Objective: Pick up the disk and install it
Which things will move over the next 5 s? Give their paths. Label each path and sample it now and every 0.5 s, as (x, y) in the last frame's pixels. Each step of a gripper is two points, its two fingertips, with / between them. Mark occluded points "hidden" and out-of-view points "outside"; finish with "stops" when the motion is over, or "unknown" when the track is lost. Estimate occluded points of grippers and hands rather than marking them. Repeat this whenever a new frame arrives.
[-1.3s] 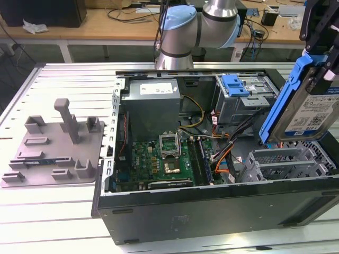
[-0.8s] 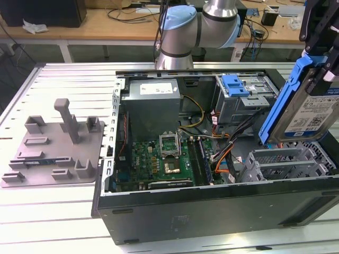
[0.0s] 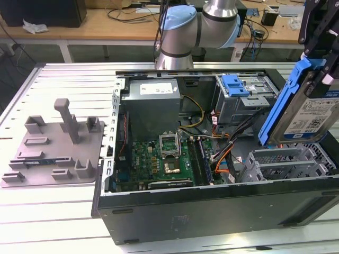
hard disk in blue caddy: (314, 102) (313, 103) (313, 104) (312, 106) (312, 107) (311, 108) (311, 110) (310, 111) (310, 113) (309, 115) (308, 117)
gripper: (302, 81)/(313, 93) (302, 82)/(312, 94) (301, 83)/(312, 96) (300, 85)/(311, 97) (300, 87)/(311, 99) (299, 89)/(310, 101) (298, 90)/(309, 103) (298, 92)/(309, 104) (297, 93)/(308, 105) (297, 95)/(308, 107) (296, 98)/(307, 110)

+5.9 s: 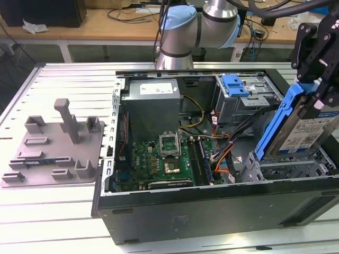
hard disk in blue caddy: (306, 121) (305, 122) (305, 124) (304, 125) (303, 126) (302, 128) (301, 131) (300, 133) (299, 134) (298, 136) (297, 138)
gripper: (295, 102)/(306, 114) (295, 103)/(305, 116) (294, 104)/(304, 117) (294, 106)/(303, 118) (292, 108)/(302, 120) (291, 110)/(301, 122) (290, 112)/(299, 125) (288, 114)/(298, 127) (287, 116)/(296, 129) (286, 118)/(295, 131) (285, 121)/(293, 133)

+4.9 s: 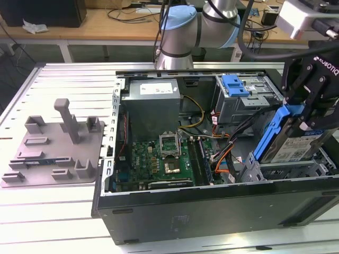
hard disk in blue caddy: (298, 138) (296, 140) (295, 142) (294, 144) (290, 150) (280, 163) (271, 176) stops
gripper: (285, 120)/(294, 133) (283, 123)/(292, 135) (282, 125)/(291, 138) (281, 128)/(289, 140) (280, 128)/(289, 142) (279, 125)/(291, 144) (279, 126)/(291, 144) (279, 126)/(291, 144) (279, 126)/(291, 144) (278, 124)/(290, 142) (279, 123)/(293, 139)

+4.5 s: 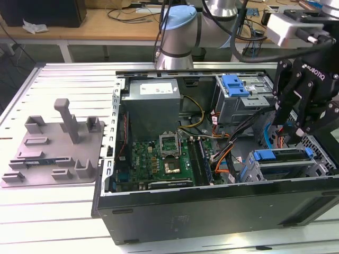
gripper: (278, 124)/(290, 142) (279, 123)/(293, 139) (284, 123)/(299, 136) (289, 120)/(305, 131) (296, 118)/(313, 129) (305, 119)/(323, 129) (307, 120)/(325, 130) (307, 119)/(324, 129) (309, 118)/(326, 126) (312, 120)/(331, 127) (310, 118)/(327, 124)

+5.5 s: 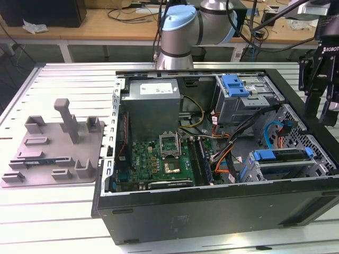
gripper: (310, 117)/(327, 123) (309, 117)/(325, 123) (304, 112)/(319, 117) (298, 111)/(312, 116) (296, 110)/(309, 115) (295, 111)/(307, 116) (292, 109)/(304, 113) (290, 107)/(301, 111) (289, 110)/(299, 114) (288, 112)/(298, 116) (288, 114)/(298, 119)

